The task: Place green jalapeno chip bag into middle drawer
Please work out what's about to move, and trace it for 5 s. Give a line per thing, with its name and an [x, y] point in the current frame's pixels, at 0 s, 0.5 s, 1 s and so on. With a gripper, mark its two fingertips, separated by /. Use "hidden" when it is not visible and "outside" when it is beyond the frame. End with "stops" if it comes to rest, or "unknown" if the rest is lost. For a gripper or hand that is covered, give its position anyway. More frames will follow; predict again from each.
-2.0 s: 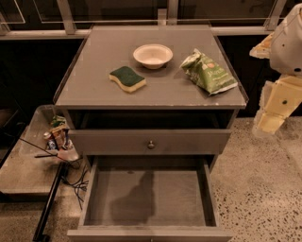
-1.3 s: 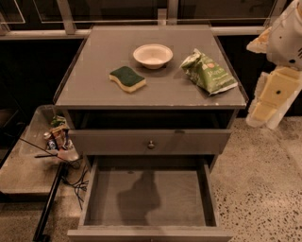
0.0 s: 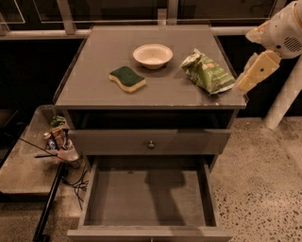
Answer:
green jalapeno chip bag: [208, 72] [208, 72] [208, 72] [208, 72] [208, 72] [208, 72] [208, 72] [207, 71] [205, 69] [203, 69] [202, 69]
robot gripper: [236, 92]/[246, 36] [221, 93]/[241, 39] [209, 91]/[232, 41] [198, 88]/[221, 44] [195, 87]/[218, 45] [197, 87]/[218, 46] [195, 91]/[217, 52] [196, 86]/[211, 58] [198, 78]/[207, 63] [200, 75]/[206, 65] [202, 73]/[206, 65]

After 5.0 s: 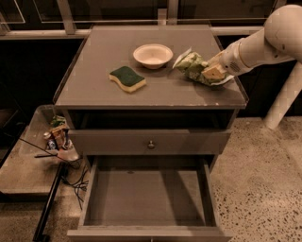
green jalapeno chip bag: [202, 69] [207, 70] [211, 71] [218, 81] [222, 98] [216, 125] [214, 125] [193, 150] [185, 169] [180, 177] [176, 176]
robot gripper: [202, 73]/[206, 65] [210, 73]/[214, 64] [218, 73]/[221, 63] [227, 85]/[229, 74] [232, 103]/[235, 91] [226, 130]/[228, 119] [223, 130]/[226, 119] [202, 155]/[205, 144] [193, 173]/[194, 163] [186, 182]/[188, 173] [182, 181]/[184, 172]

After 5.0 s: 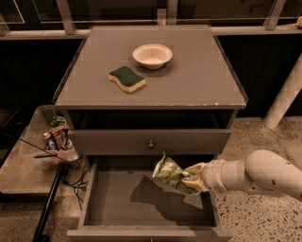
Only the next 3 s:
green jalapeno chip bag: [176, 176] [171, 181] [167, 188] [162, 189] [157, 190] stops
robot gripper: [182, 181]/[184, 172] [176, 186]/[178, 177] [170, 191]/[172, 183] [166, 193]/[168, 185] [161, 197]/[163, 188] [161, 197]/[163, 188] [159, 200]/[162, 190]

